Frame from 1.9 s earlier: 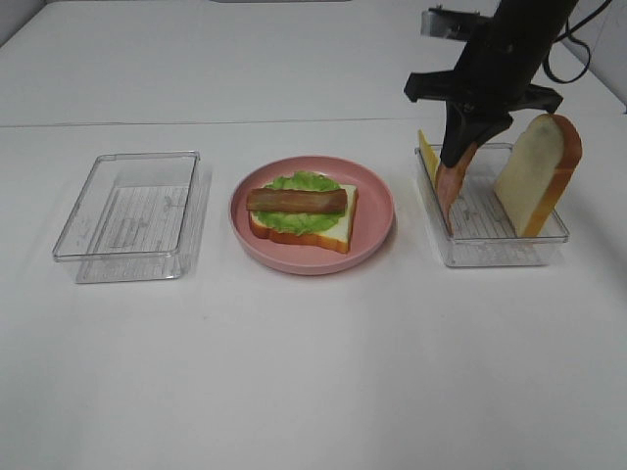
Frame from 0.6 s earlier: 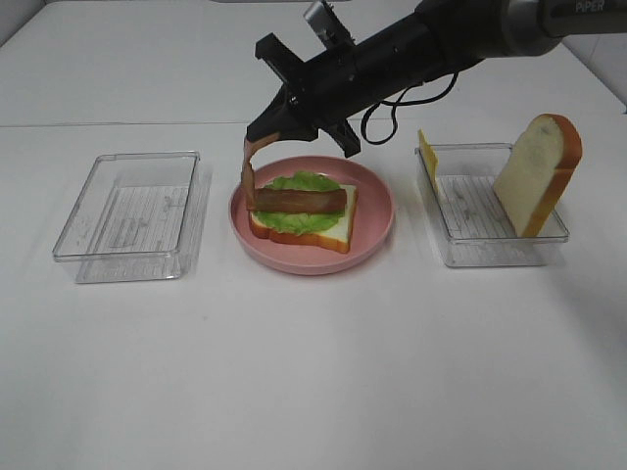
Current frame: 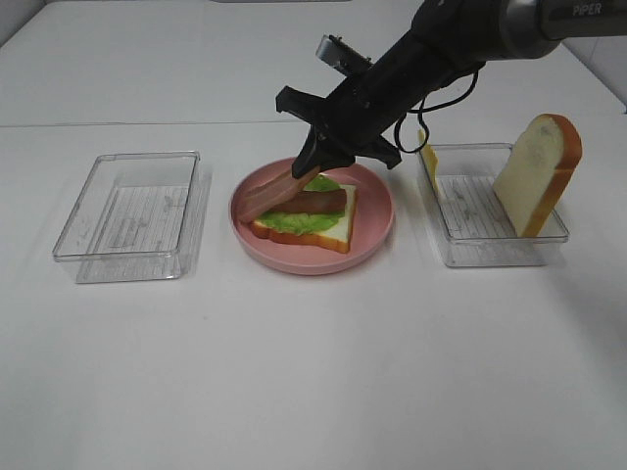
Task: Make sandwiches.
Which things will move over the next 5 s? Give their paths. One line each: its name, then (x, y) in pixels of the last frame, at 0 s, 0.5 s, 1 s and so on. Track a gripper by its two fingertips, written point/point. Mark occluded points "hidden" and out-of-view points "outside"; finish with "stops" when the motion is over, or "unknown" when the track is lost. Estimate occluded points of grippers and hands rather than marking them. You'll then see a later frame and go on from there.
bacon strip: (279, 191) (299, 198) (304, 201) stops
yellow cheese slice: (428, 160) (428, 160) (428, 160) (428, 160) (428, 160) (428, 160) (429, 160) (431, 161) (435, 141) (363, 103) (284, 125)
black robot gripper: (293, 173)/(299, 178) (319, 186)/(325, 190) (340, 167)/(370, 167) (360, 140)/(419, 136) (395, 132)/(461, 127) (396, 147)/(455, 143) (408, 157)/(443, 154) (425, 164)/(432, 164) (430, 132)/(436, 131) (362, 85)/(368, 91) (279, 108)/(284, 116)

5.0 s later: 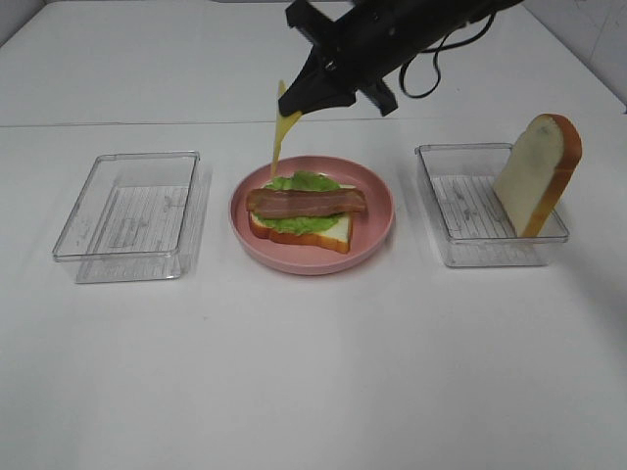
yellow cheese slice: (284, 125) (281, 174) (294, 192) (305, 198) (309, 200) stops
white bread slice: (537, 175) (537, 175) (537, 175) (537, 175) (537, 175) (537, 175) (537, 175) (537, 175) (537, 175) (536, 175) (523, 143)
black robot gripper: (279, 108)/(284, 116) (288, 162)/(294, 167) (311, 182)/(317, 186) (320, 186)/(343, 187) (356, 153)/(401, 147) (412, 116)/(478, 105) (509, 101)/(583, 96) (531, 107)/(604, 110) (523, 143)/(591, 147) (532, 157)/(579, 154) (532, 125)/(563, 117)

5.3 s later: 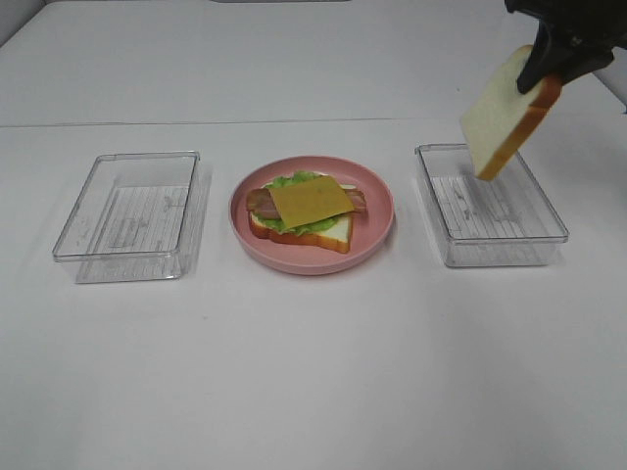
white bread slice: (509, 112) (413, 131) (316, 150) (288, 176) (295, 186) (298, 191) stops
black robot gripper: (521, 92)/(555, 85) (427, 113)/(457, 115) (334, 134)/(359, 144) (306, 161)/(332, 175) (304, 164)/(343, 193) (334, 170)/(385, 197) (374, 178)/(439, 197) outside outside outside outside

